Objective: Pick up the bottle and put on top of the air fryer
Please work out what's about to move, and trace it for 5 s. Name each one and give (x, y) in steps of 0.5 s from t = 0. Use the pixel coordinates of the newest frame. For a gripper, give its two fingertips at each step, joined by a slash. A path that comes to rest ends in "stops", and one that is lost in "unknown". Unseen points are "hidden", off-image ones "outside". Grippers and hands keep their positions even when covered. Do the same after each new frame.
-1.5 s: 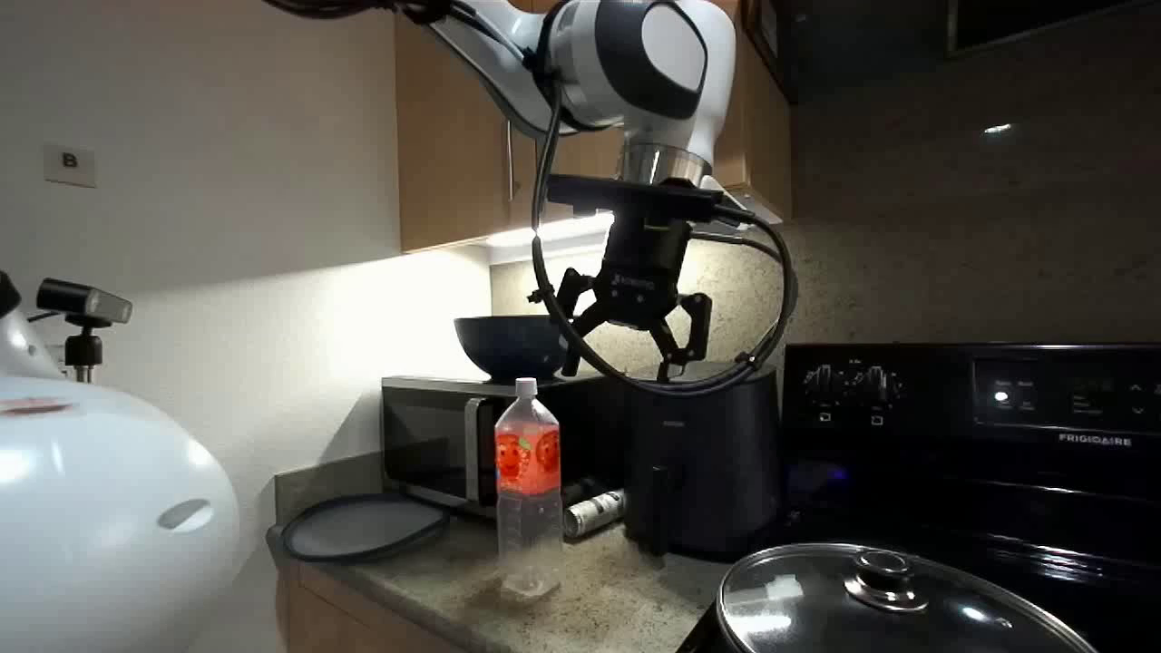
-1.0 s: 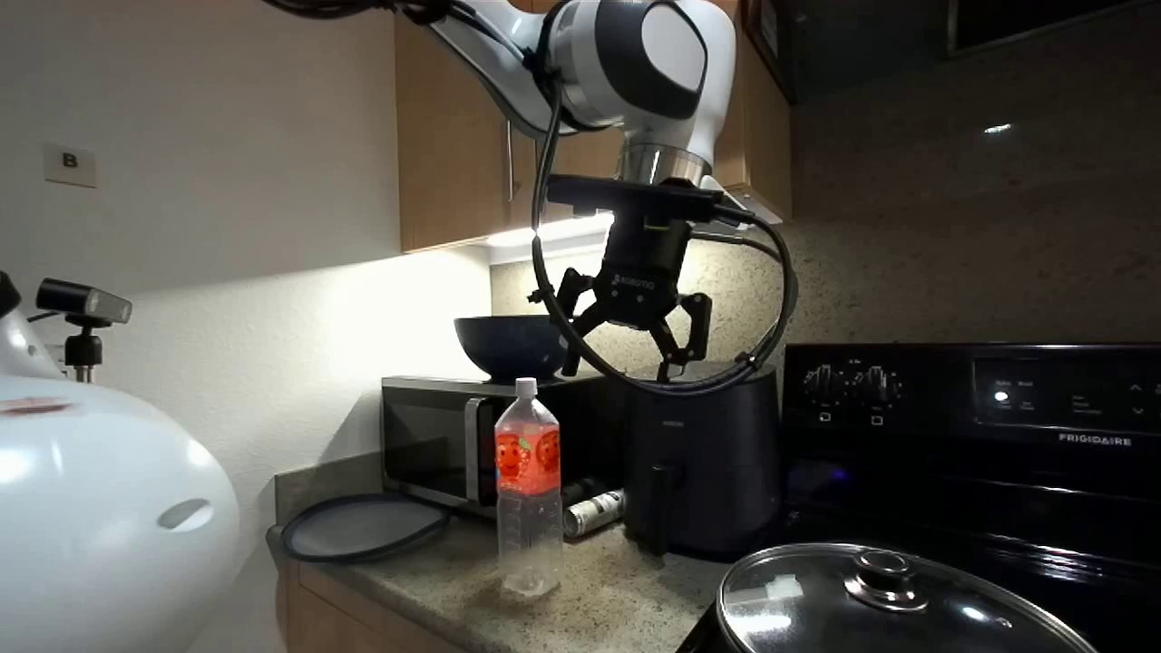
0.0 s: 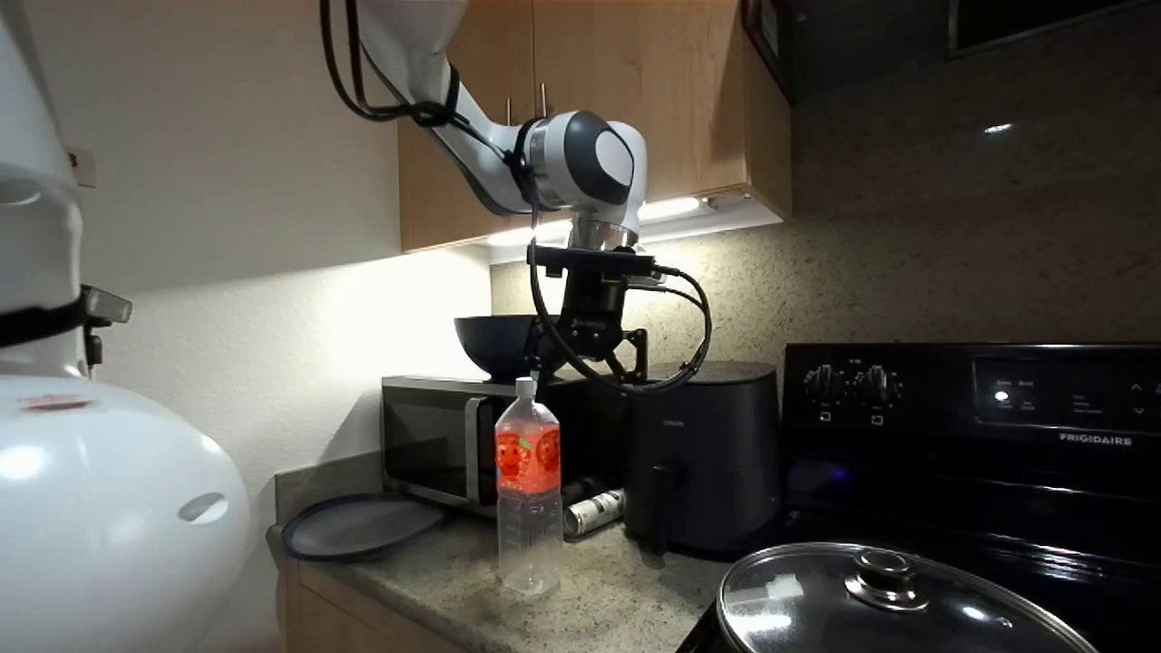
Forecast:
clear plastic bottle with red label: (528, 492) (528, 492) (528, 492) (528, 492) (528, 492) (530, 492) (530, 492) (528, 492) (530, 490) (567, 463) (600, 392)
gripper: (615, 416)/(545, 406) (617, 408)/(553, 397) (621, 402)/(563, 394) (599, 380)/(541, 374) (577, 387)/(520, 380) (569, 393)/(513, 386) (563, 393)/(507, 386) (546, 406)/(512, 401) (548, 401)/(526, 399) (571, 388)/(549, 388) (598, 319)/(577, 322)

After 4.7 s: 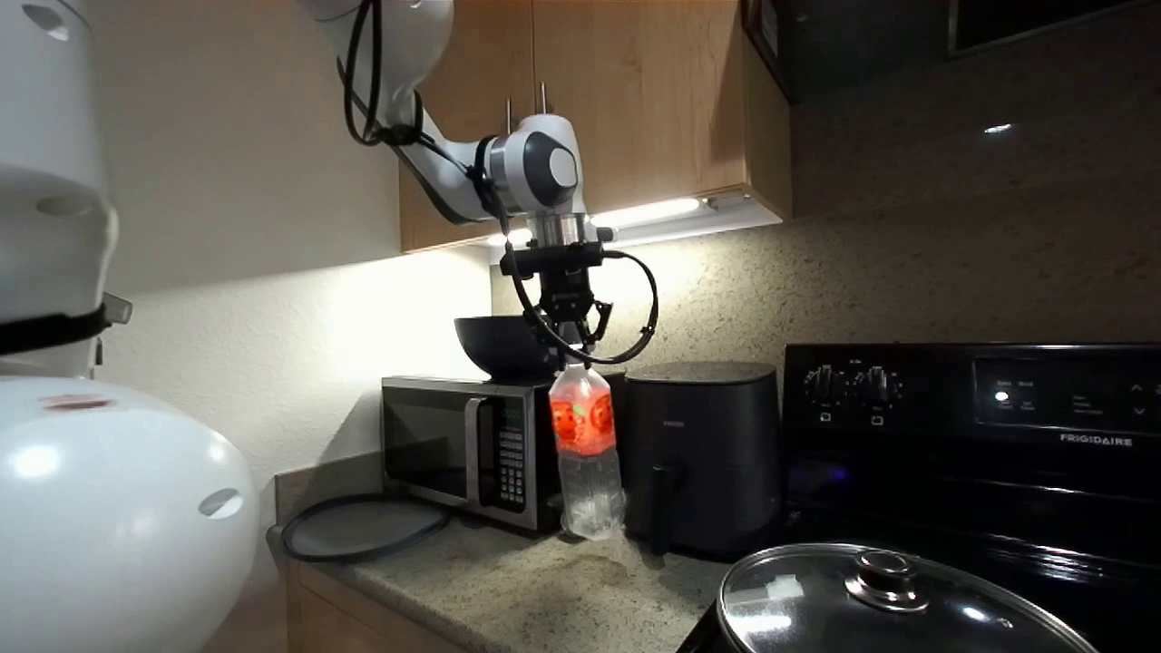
clear plastic bottle with red label: (586, 448) (606, 363) (610, 263) (687, 279) (705, 309) (693, 322) (708, 345) (717, 350) (714, 339) (708, 347) (708, 351)
gripper: (586, 370)/(565, 371) (594, 285)/(574, 289) (582, 186)/(562, 194) (645, 186)/(625, 197) (678, 266)/(656, 273) (648, 268)/(628, 276) (691, 368)/(669, 372) (740, 387)/(717, 392) (715, 337)/(696, 347) (710, 347)/(684, 362) (725, 346)/(676, 371)

